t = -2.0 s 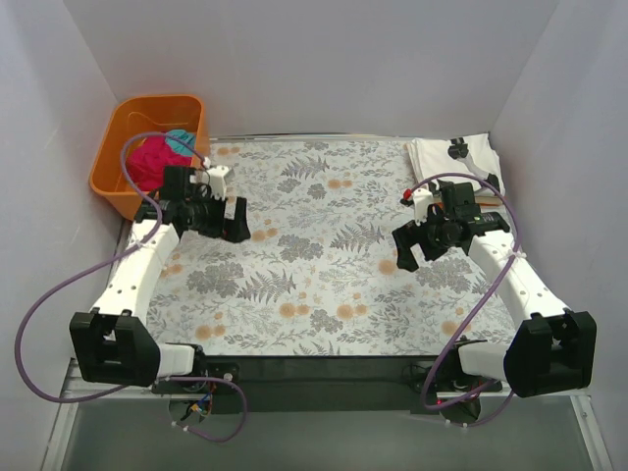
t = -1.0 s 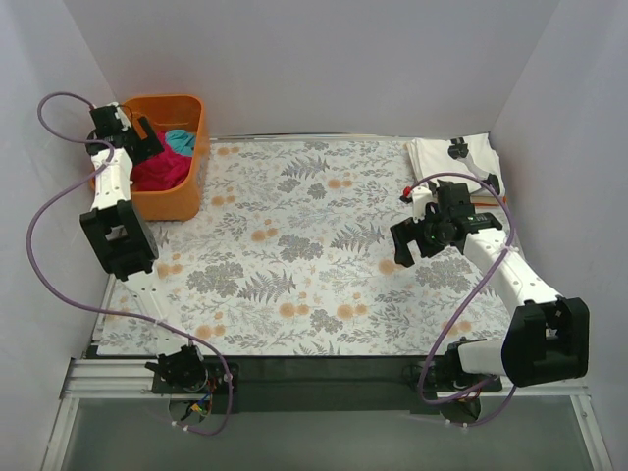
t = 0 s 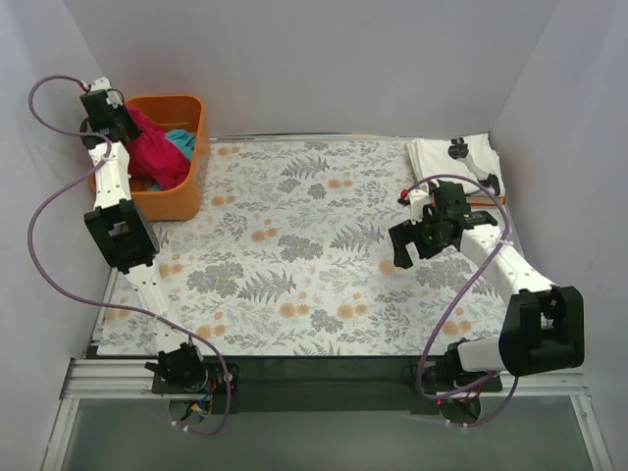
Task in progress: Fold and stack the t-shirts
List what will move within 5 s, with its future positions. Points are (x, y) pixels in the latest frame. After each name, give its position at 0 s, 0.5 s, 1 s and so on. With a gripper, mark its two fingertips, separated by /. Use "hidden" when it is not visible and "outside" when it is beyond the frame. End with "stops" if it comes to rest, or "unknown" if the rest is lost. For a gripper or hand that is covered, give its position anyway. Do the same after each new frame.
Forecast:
crimson t-shirt: (156, 152) (226, 96) (298, 187) (321, 280) (321, 280) (322, 280) (329, 278) (329, 277) (329, 277) (332, 264) (334, 252)
robot's left gripper: (133, 129)/(136, 127) (190, 29)/(195, 29) (254, 91)/(258, 92) (244, 242)/(271, 250) (242, 239)/(266, 249) (235, 279)/(237, 280) (247, 219)/(265, 232) (276, 223)/(295, 231) (293, 234)/(298, 236) (287, 208)/(288, 209) (255, 191)/(257, 192)
robot's right gripper: (396, 262)/(423, 247) (395, 248)/(423, 233) (404, 235)/(434, 220) (407, 246)/(433, 230) (387, 270)/(405, 258) (393, 256)/(395, 255) (390, 232)/(408, 223) (382, 240)/(398, 235) (390, 240)/(392, 239) (414, 213)/(415, 213) (433, 210)/(434, 209)

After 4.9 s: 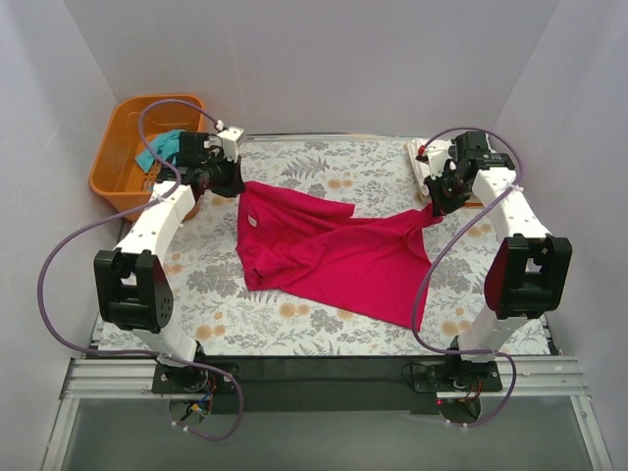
robot's left gripper: (244, 188)/(247, 189) (239, 186)/(242, 186) (231, 202)/(252, 213) (240, 270)/(255, 284) (245, 280)/(251, 292) (250, 280)/(255, 291) (249, 272)/(251, 274) (262, 309)/(261, 312) (277, 311)/(277, 325) (261, 318)/(260, 336) (263, 317)/(263, 320)
robot's right gripper: (434, 214)/(436, 214) (434, 231)/(436, 230) (435, 222)/(437, 221) (429, 220)/(444, 212) (417, 272)/(422, 264) (401, 322)/(405, 311) (411, 319)/(412, 318) (416, 300)/(417, 298) (423, 295)/(424, 293) (425, 292)/(426, 291) (426, 309)/(434, 289)

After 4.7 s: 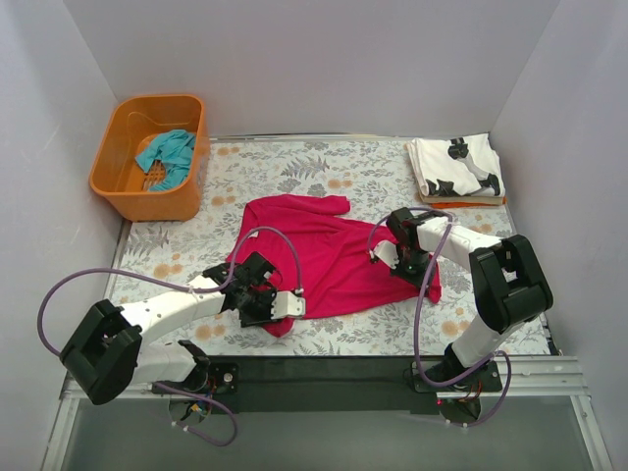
crimson t-shirt: (326, 261) (328, 262) (330, 262) (330, 262) (328, 253) (327, 223) (323, 198) (321, 219) (325, 265) (328, 300) (326, 280)
robot's left gripper: (263, 317)/(263, 326) (263, 317)/(263, 320) (263, 317)/(263, 321) (262, 319)/(262, 322) (255, 277)/(256, 280) (246, 214)/(248, 216) (183, 142)/(188, 144) (94, 141)/(101, 144) (220, 213)/(223, 215) (238, 213)/(240, 214) (237, 189)/(245, 194)
robot's right gripper: (425, 293)/(426, 291) (434, 312)/(441, 293) (440, 313)/(444, 300) (449, 306)/(450, 303) (436, 268)/(437, 267) (442, 219)/(443, 217) (494, 148)/(497, 146) (576, 121)/(581, 119) (446, 183)/(447, 181) (418, 195)/(420, 193) (411, 175)/(417, 166)

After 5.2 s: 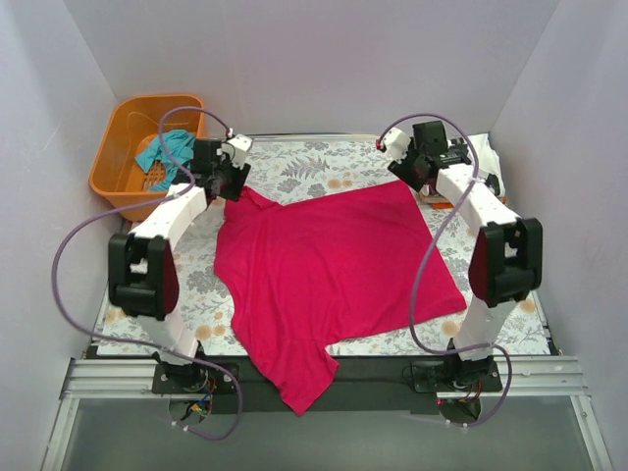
crimson t-shirt: (326, 276) (326, 276) (316, 260) (312, 252) (312, 251) (315, 257) (317, 263) (317, 262) (316, 256) (315, 250) (315, 246)
robot's left gripper: (230, 186)/(242, 191) (225, 260)/(231, 263) (207, 225)/(213, 228) (214, 214)/(227, 221) (240, 264)/(244, 270) (236, 290)/(239, 296) (248, 273)/(251, 281) (252, 165)/(266, 172) (242, 172)/(256, 177) (252, 164)/(255, 164) (251, 155)/(258, 158)
robot's right gripper: (413, 180)/(424, 166) (432, 263)/(436, 256) (432, 277)/(435, 271) (420, 276)/(424, 267) (421, 269)/(423, 264) (427, 284)/(429, 280) (421, 273)/(424, 263) (406, 192)/(413, 183) (405, 200)/(412, 190) (407, 192)/(412, 184) (407, 188)/(414, 179)

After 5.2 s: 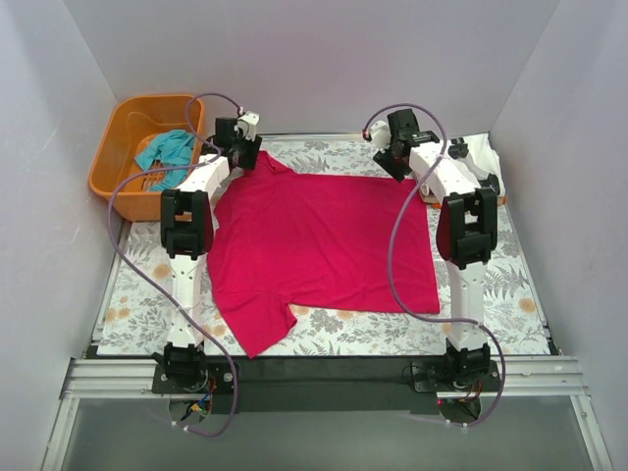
crimson t-shirt: (315, 246) (315, 246) (304, 246) stops
robot's left gripper: (243, 157)/(256, 162) (238, 203)/(243, 206) (218, 210)/(223, 212) (222, 196)/(231, 200) (247, 173)/(254, 175) (259, 176)/(267, 178) (275, 162)/(286, 165) (267, 142)/(286, 147) (249, 147)/(270, 152) (237, 162)/(258, 166) (225, 162)/(248, 164)
robot's right gripper: (399, 177)/(410, 164) (390, 213)/(394, 208) (390, 250)/(393, 246) (381, 256)/(384, 251) (395, 275)/(397, 271) (399, 291)/(402, 287) (402, 298)/(405, 294) (373, 190)/(380, 181) (390, 182)/(400, 171) (399, 182)/(408, 174) (396, 185)/(403, 181)

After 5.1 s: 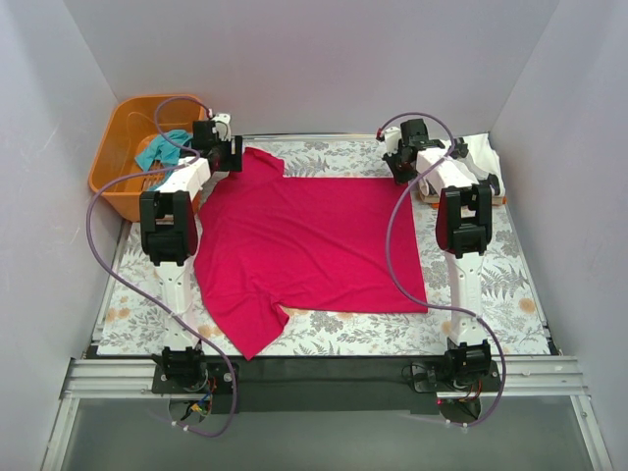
crimson t-shirt: (301, 249) (301, 249) (301, 249) (301, 249) (301, 252) (300, 261) stops
robot's left gripper: (219, 164)/(240, 165) (222, 178)/(235, 179) (228, 176)/(230, 177) (225, 172)/(228, 173) (221, 173)/(223, 174) (219, 203)/(221, 204) (217, 209)/(220, 210) (213, 208)/(225, 213) (220, 173)/(235, 178) (232, 187)/(245, 190) (234, 185)/(251, 188)
robot's right gripper: (397, 184)/(400, 182) (398, 183)/(399, 183) (399, 184)/(400, 183) (403, 179)/(404, 178) (408, 192)/(410, 190) (410, 208)/(411, 207) (409, 220)/(410, 219) (408, 223)/(412, 219) (402, 206)/(409, 199) (400, 214)/(410, 205) (401, 214)/(411, 205)

